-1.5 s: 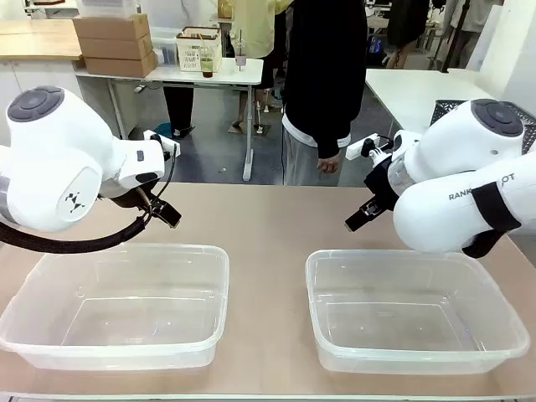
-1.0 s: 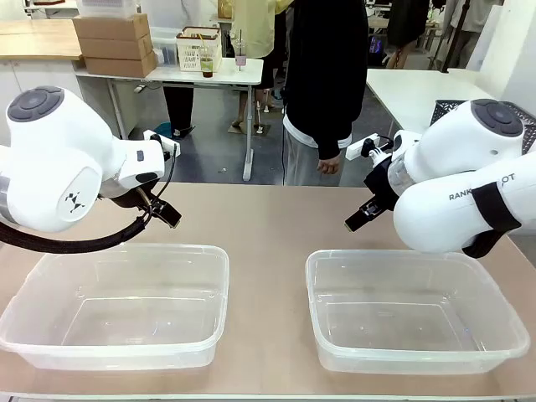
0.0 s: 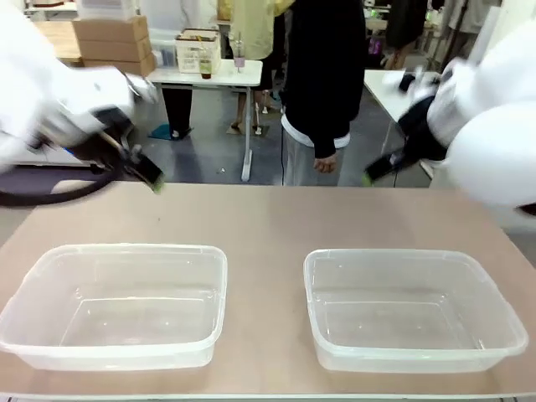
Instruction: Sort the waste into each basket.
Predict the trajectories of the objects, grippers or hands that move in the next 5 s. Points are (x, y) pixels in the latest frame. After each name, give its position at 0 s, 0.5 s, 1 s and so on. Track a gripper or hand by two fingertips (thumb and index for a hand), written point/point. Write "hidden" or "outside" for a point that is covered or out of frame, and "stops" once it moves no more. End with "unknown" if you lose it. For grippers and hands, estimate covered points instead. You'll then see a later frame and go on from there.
dark grey perforated basket: hidden hidden (466, 149) (454, 169) (442, 188) (430, 208) (429, 207) (423, 206) (413, 205) (428, 205) (428, 205)
crushed red can: hidden hidden hidden hidden hidden (427, 205) (433, 211) (435, 211) hidden (439, 213) (434, 215)
crushed black can: hidden hidden hidden hidden hidden (439, 198) (444, 208) hidden (432, 188) (439, 192) (445, 214)
clear plastic bottle: hidden hidden hidden hidden hidden (407, 204) (406, 205) (401, 204) (393, 201) (406, 203) (404, 203)
hand on the left: (336, 166)/(331, 173) (309, 167)/(307, 175) (283, 169)/(282, 178) (305, 161)/(300, 170) (327, 154)/(319, 162) (349, 146)/(337, 155) outside (439, 198)/(438, 213) (434, 211)/(426, 230) (437, 195)/(433, 214) (454, 196)/(452, 212)
hand on the right: outside outside (451, 120)/(465, 114) (443, 132)/(461, 133) (435, 145)/(456, 153) (427, 157)/(452, 173) (420, 198)/(434, 211) (433, 175)/(444, 192) (427, 176)/(439, 181) (435, 173)/(451, 186) outside
robot's left gripper: (168, 205)/(136, 189) (154, 169)/(120, 153) (107, 150)/(111, 161) (69, 141)/(84, 166) (71, 142)/(85, 165) (3, 193)/outside outside outside outside (20, 271)/outside (69, 255)/(34, 252)
robot's right gripper: (391, 182)/(359, 197) (423, 155)/(382, 166) (462, 155)/(448, 124) (500, 149)/(500, 102) (495, 150)/(492, 106) (350, 165)/(328, 128) (271, 173)/(232, 148) (263, 237)/(211, 222) (242, 276)/(187, 270) (251, 310)/(198, 304) (240, 314)/(189, 305)

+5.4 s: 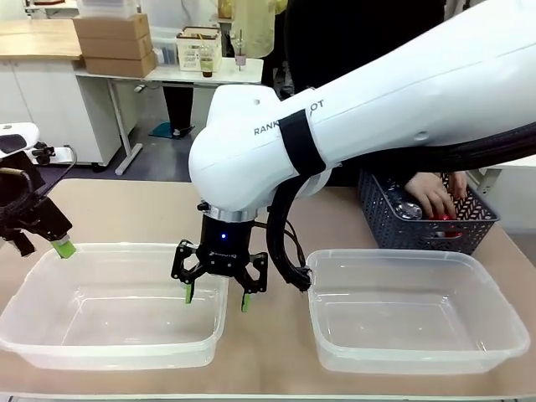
clear plastic tub: (119, 305) (111, 302) (109, 307) (107, 312) (106, 317) (108, 317) (123, 299) (149, 267) (180, 250) (221, 242) (264, 237)
crushed red can: (440, 216) (436, 206) (426, 201) (415, 196) (405, 191) (404, 199) (401, 201) (399, 195) (387, 188) (389, 186) (394, 186)
crushed black can: hidden (409, 198) (413, 200) (417, 202) (420, 203) (417, 201) (420, 207) (417, 202) (406, 198) (405, 195) (407, 192)
crushed red can: (444, 229) (444, 229) (444, 227) (443, 225) (443, 223) (438, 219) (441, 220) (436, 216) (438, 222) (438, 220) (437, 215)
hand on the left: (451, 201)/(454, 218) (418, 181)/(419, 192) (411, 178)/(410, 188) (404, 176)/(402, 185) (397, 173)/(394, 182) (441, 186)/(443, 200) (441, 197)/(437, 212) (416, 187)/(411, 199) (448, 206)/(438, 225) (441, 198)/(431, 212) (420, 181)/(412, 187)
hand on the right: (452, 189)/(459, 199) (427, 189)/(454, 217) (430, 196)/(455, 218) (432, 202)/(456, 219) (435, 209)/(457, 220) outside (422, 171)/(443, 188) (418, 184)/(432, 198) (419, 167)/(430, 177) (423, 178)/(440, 188) (426, 198)/(453, 209)
robot's left gripper: (68, 256)/(32, 254) (82, 288)/(46, 285) (90, 284)/(54, 280) (86, 266)/(50, 263) (68, 271)/(44, 267) (59, 275)/(51, 273) (58, 269)/(55, 269) (81, 235)/(78, 236) (88, 241)/(85, 242) (157, 212)/(154, 214) (186, 211)/(183, 213)
robot's right gripper: (241, 311)/(191, 301) (241, 311)/(191, 301) (218, 312)/(213, 311) (214, 312)/(214, 312) (217, 312)/(214, 312) (220, 311)/(217, 310) (230, 293)/(227, 293) (270, 229)/(267, 229) (272, 228)/(269, 228) (334, 204)/(331, 204) (354, 210)/(352, 211)

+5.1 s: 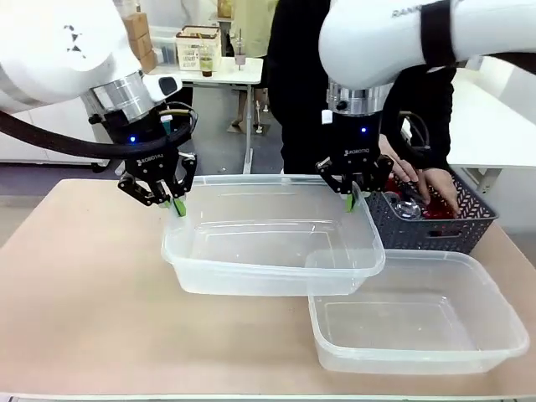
crushed red can: (395, 186) (394, 178) (373, 152) (264, 90) (243, 189) (234, 220) (228, 234) (221, 248) stops
crushed black can: (408, 192) (406, 189) (408, 191) (416, 194) (425, 189) (386, 202) (335, 219) (284, 236) (273, 242) stops
crushed red can: (437, 214) (435, 214) (393, 194) (393, 194) (393, 194) (392, 195) (392, 195) (391, 196) hidden (347, 162) (275, 123)
clear plastic bottle: (407, 207) (407, 207) (412, 207) (412, 207) (413, 206) (416, 205) (419, 203) (422, 201) (429, 199) stops
hand on the left: (416, 178)/(408, 182) (419, 141)/(405, 165) (389, 147)/(377, 156) (276, 85)/(254, 110) (272, 150)/(242, 166) (274, 159)/(245, 170) (278, 155)/(252, 162) (282, 150)/(259, 154) (321, 158)/(315, 164) (318, 144)/(307, 158) (276, 118)/(258, 148)
hand on the right: (427, 202)/(456, 214) (427, 209)/(449, 215) (423, 138)/(435, 145) (415, 162)/(427, 179) (418, 180)/(433, 186) (410, 184)/(426, 191) (400, 185)/(416, 196) (391, 186)/(406, 200) (384, 188)/(399, 204) (391, 176)/(405, 193) (410, 140)/(421, 154)

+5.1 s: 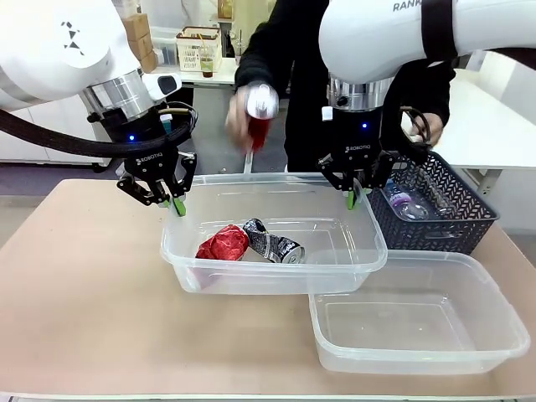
clear plastic tub: (273, 234) (273, 234) (273, 234) (271, 232) (270, 182) (267, 181) (268, 179) (270, 181) (271, 182) (272, 186) (271, 187)
crushed red can: (220, 250) (222, 254) (222, 254) (221, 253) (228, 200) (228, 200) (229, 198) (231, 198) (232, 199) (233, 202) (232, 203)
crushed black can: (273, 242) (274, 255) (274, 255) (273, 254) (271, 201) (269, 201) (270, 199) (271, 199) (272, 200) stops
crushed red can: (260, 116) (291, 229) (292, 231) (292, 229) (286, 184) (282, 184) (283, 181) (284, 182) (284, 184) (285, 187) (284, 188)
hand on the left: (268, 113)/(249, 147) (255, 133)/(244, 140) (257, 161)/(248, 170) (219, 135)/(219, 176) (210, 130)/(229, 170) (207, 134)/(230, 175) (209, 133)/(230, 174) (210, 134)/(230, 174) (211, 135)/(231, 175) stops
hand on the right: (414, 132)/(425, 146) (455, 133)/(447, 146) (436, 121)/(433, 135) outside (322, 131)/(305, 173) (319, 131)/(299, 173) (321, 129)/(301, 172) (320, 132)/(301, 174) (320, 135)/(301, 176) (321, 138)/(301, 178) (320, 140)/(301, 179)
robot's left gripper: (183, 214)/(180, 215) (183, 214)/(180, 215) (183, 214)/(180, 215) (182, 215)/(179, 216) (192, 166)/(189, 167) (195, 170)/(192, 171) (195, 168)/(192, 169) (197, 167)/(190, 169) (209, 147)/(181, 155) (203, 140)/(160, 150) (203, 144)/(160, 154)
robot's right gripper: (354, 207)/(351, 207) (354, 207)/(351, 207) (354, 207)/(351, 207) (353, 205)/(350, 206) (343, 160)/(340, 161) (338, 163)/(335, 163) (339, 160)/(336, 160) (341, 158)/(334, 159) (358, 143)/(332, 140) (375, 147)/(334, 137) (376, 150)/(335, 140)

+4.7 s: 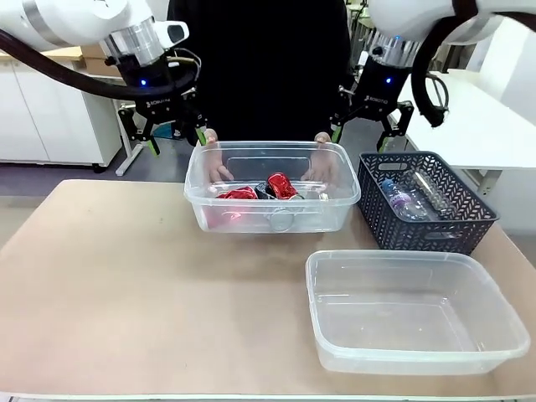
clear plastic tub: (272, 187) (271, 187) (272, 185) (255, 173) (179, 159) (86, 179) (69, 203) (70, 208) stops
crushed red can: (233, 203) (231, 203) (233, 201) (216, 185) (164, 166) (100, 192) (80, 217) (83, 222) stops
crushed black can: (273, 203) (271, 203) (272, 201) (253, 187) (179, 164) (93, 178) (78, 201) stops
crushed red can: (285, 188) (283, 188) (282, 186) (270, 175) (200, 155) (99, 163) (81, 183) stops
hand on the left: (212, 139)/(232, 178) (211, 139)/(231, 178) (209, 137)/(231, 177) (189, 127)/(201, 166) (140, 120)/(134, 140) (88, 143)/(90, 140) outside outside (427, 163)/(439, 196) (412, 172)/(411, 191) (423, 177)/(415, 193)
hand on the right: (321, 140)/(301, 179) (320, 140)/(301, 179) (319, 138)/(301, 177) (309, 131)/(297, 174) (267, 137)/(271, 168) (226, 156)/(242, 163) outside (342, 176)/(339, 185) (386, 176)/(398, 190) (420, 182)/(441, 197) (423, 184)/(446, 202)
robot's left gripper: (203, 144)/(160, 153) (203, 144)/(160, 153) (206, 142)/(163, 153) (274, 161)/(220, 174) (294, 160)/(238, 175) (342, 256)/(283, 275) (359, 310)/(297, 324) (343, 320)/(291, 328) (340, 307)/(291, 315) (312, 316)/(309, 316) (314, 312)/(306, 313)
robot's right gripper: (377, 150)/(336, 140) (376, 149)/(335, 139) (383, 146)/(341, 132) outside/(486, 162) outside/(497, 175) outside/(509, 288) outside/(508, 304) outside/(490, 323) (517, 328)/(481, 326) (497, 310)/(485, 309) (494, 311)/(489, 311)

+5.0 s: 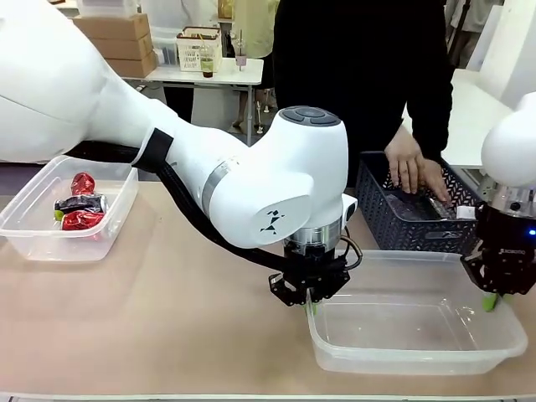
clear plastic tub: (412, 312) (415, 317) (407, 302) (335, 272) (276, 245) (270, 235) stops
clear plastic bottle: (434, 204) (430, 206) (431, 206) (436, 206) (439, 206) (435, 205) (433, 199) (409, 182) (334, 138) (308, 154) (296, 187)
plastic bottle with purple label: (404, 206) (405, 209) (405, 208) (406, 210) (407, 211) (407, 211) (407, 211) (407, 210) (408, 206) (373, 194) (329, 180)
hand on the left: (423, 177)/(415, 193) (420, 218)/(399, 216) (430, 195)/(419, 210) (433, 196)/(421, 212) (433, 191)/(421, 211) (422, 178)/(414, 201) (426, 181)/(417, 214) outside (319, 97)/(303, 141) (305, 109)/(290, 146) (288, 125)/(274, 152)
hand on the right: (423, 184)/(446, 202) (415, 175)/(457, 191) (420, 179)/(440, 196) (427, 188)/(446, 200) (432, 194)/(450, 204) (433, 195)/(447, 207) (428, 175)/(442, 189) (429, 162)/(443, 171) (419, 174)/(430, 191) (415, 180)/(427, 199) (413, 182)/(426, 202)
robot's left gripper: (314, 312)/(306, 313) (312, 312)/(310, 313) (291, 294)/(289, 294) (219, 265)/(216, 266) (174, 241)/(172, 242) (181, 224)/(178, 225) (182, 228)/(180, 229) stops
robot's right gripper: (494, 311)/(489, 311) (498, 317)/(494, 317) (512, 309)/(508, 308) (426, 250)/(422, 250) (370, 242)/(367, 241) (365, 239)/(361, 238) stops

